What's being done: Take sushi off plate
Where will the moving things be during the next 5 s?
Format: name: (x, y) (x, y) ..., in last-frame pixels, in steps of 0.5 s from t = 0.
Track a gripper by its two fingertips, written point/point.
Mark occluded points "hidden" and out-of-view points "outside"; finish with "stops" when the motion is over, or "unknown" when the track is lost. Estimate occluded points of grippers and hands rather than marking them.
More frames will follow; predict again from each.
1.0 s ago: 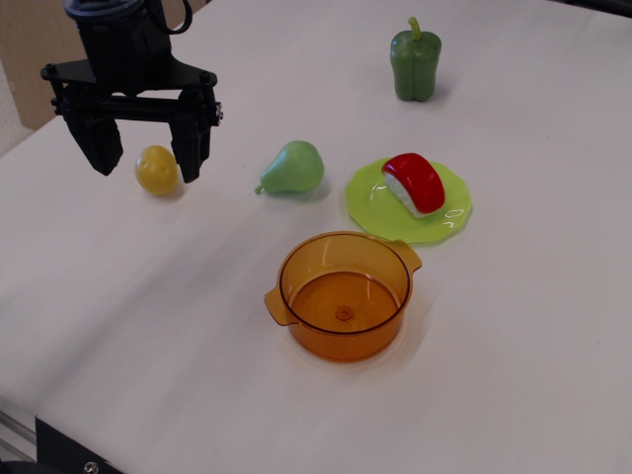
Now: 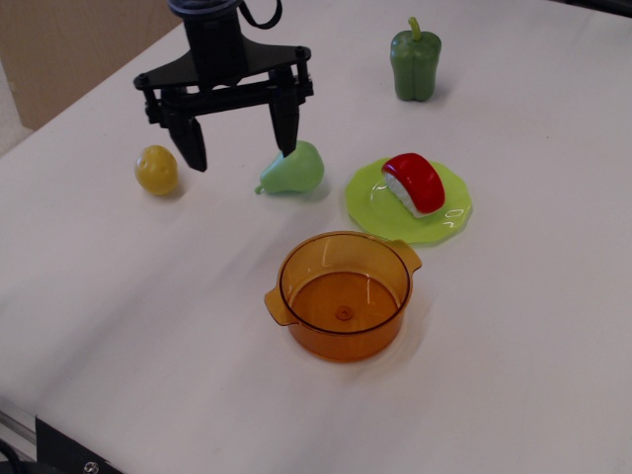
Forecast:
red and white toy sushi: (413, 185) (413, 185) (413, 185) (413, 185) (409, 187) (410, 187) (406, 186) (336, 154) (211, 211) (200, 225) (192, 236)
black robot gripper: (200, 171)/(287, 156) (287, 161)/(367, 143) (350, 159)/(424, 138) (361, 179)/(429, 160) (370, 200)/(434, 182) (380, 205)/(437, 186) (381, 204)/(430, 187) (309, 176)/(363, 155) (187, 237)/(240, 211) (177, 250)/(228, 226) (167, 261)/(228, 234)

